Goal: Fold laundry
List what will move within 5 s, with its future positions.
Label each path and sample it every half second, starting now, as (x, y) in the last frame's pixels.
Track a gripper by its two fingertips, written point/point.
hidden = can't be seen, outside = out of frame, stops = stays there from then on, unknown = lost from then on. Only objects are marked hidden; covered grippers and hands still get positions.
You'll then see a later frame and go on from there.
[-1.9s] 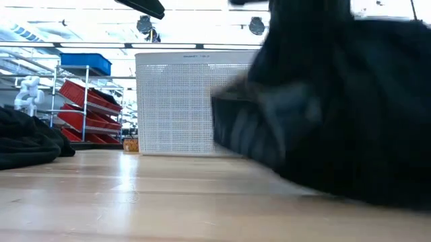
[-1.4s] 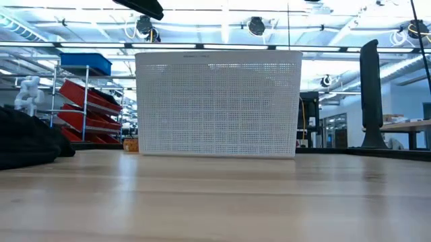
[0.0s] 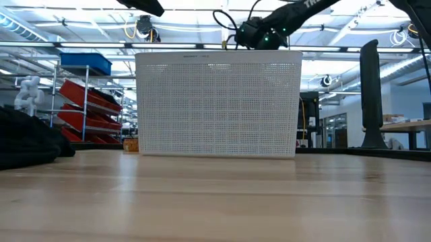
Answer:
white perforated laundry basket: (218, 104) (218, 104) (219, 104) (222, 104) (226, 104) (233, 104) (251, 105) stops
black garment with white tag: (24, 139) (24, 139) (24, 139) (24, 139) (24, 139) (24, 139) (24, 139) (24, 139) (24, 139) (24, 139) (28, 131)
left gripper: (160, 17)/(164, 11) (163, 10)/(167, 5) (163, 10)/(167, 5) outside outside outside outside outside outside (55, 34)/(72, 21) (34, 31)/(36, 24)
right gripper: (248, 97)/(259, 97) (237, 76)/(255, 77) (242, 63)/(250, 64) (250, 74)/(258, 75) (258, 85)/(267, 86) (267, 95)/(276, 95) (277, 94)/(286, 94) (273, 82)/(283, 82) outside outside outside

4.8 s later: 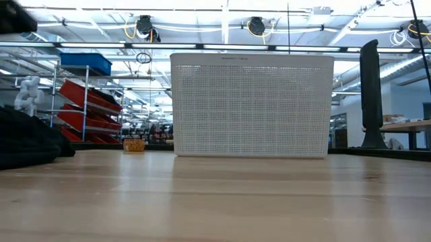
black garment with white tag: (24, 139) (33, 118) (41, 97) (119, 80) (207, 93) (176, 121) (178, 122) (189, 119) (220, 81) (182, 78) (182, 114)
right gripper: outside outside outside outside outside (317, 97)/(306, 81) (323, 131)/(313, 114) outside outside outside outside

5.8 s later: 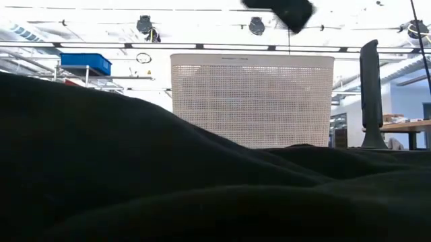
black garment with white tag: (182, 171) (182, 171) (189, 167) (200, 159) (242, 145) (277, 136) (287, 140) (298, 144) (294, 93) (266, 113) (259, 124)
right gripper: outside (118, 120)/(113, 108) (139, 120)/(133, 109) (174, 120)/(167, 112) (294, 87)/(286, 83) (378, 68)/(369, 67) (374, 85)/(365, 83) (370, 101)/(361, 99) outside outside outside

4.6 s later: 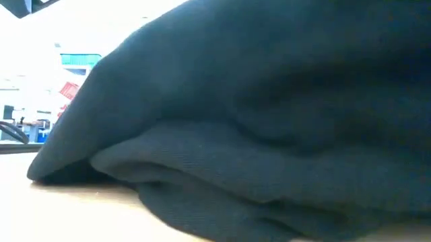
black garment with white tag: (259, 121) (259, 124) (259, 124) (259, 126) (259, 134) (266, 135) (278, 132) (290, 128) (290, 130) (286, 113) (265, 81)
left gripper: outside outside outside outside outside outside outside (148, 59)/(143, 91) (179, 87)/(169, 106) outside outside
right gripper: outside outside outside (296, 47)/(283, 47) (300, 65)/(286, 64) outside outside outside outside outside outside

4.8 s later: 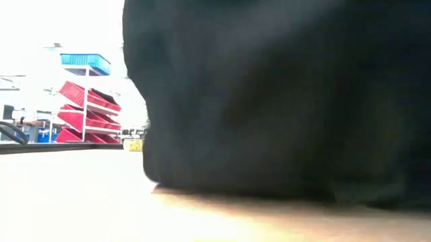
black garment with white tag: (283, 94) (239, 61) (225, 77) (241, 94) (219, 108) (253, 97) (263, 94) (260, 95) (277, 121) (286, 133) (286, 133)
left gripper: outside outside outside outside outside outside outside outside (104, 3)/(126, 5) (111, 46)/(133, 47) (124, 118)/(144, 116)

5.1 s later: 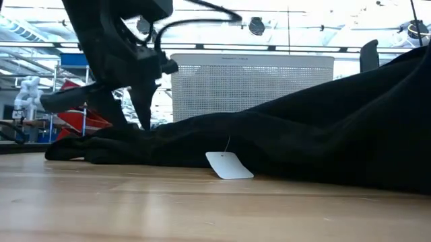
black garment with white tag: (286, 133) (276, 117) (267, 101) (247, 90) (221, 83) (196, 77) (201, 84) (215, 97) (216, 107) (219, 123) (221, 138)

